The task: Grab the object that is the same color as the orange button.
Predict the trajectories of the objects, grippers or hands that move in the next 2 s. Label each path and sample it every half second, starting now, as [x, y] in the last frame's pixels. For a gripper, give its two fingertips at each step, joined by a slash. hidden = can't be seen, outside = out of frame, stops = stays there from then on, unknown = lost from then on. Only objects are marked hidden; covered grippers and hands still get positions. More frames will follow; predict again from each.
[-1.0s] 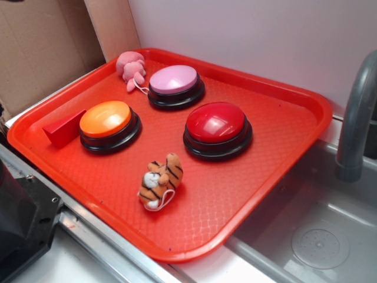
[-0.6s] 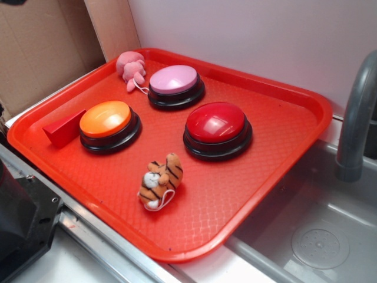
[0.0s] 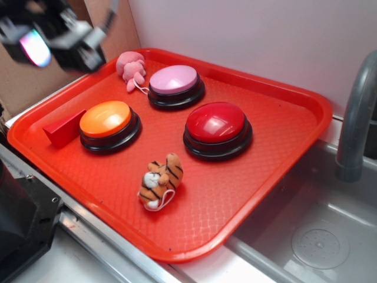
orange tiger plush toy: [161, 182] [161, 182] [161, 182] [134, 127] [108, 71]
robot's right gripper: [53, 74]/[94, 79] [116, 143]/[161, 145] [148, 186]/[191, 193] [150, 187]/[179, 192] [118, 100]/[146, 108]

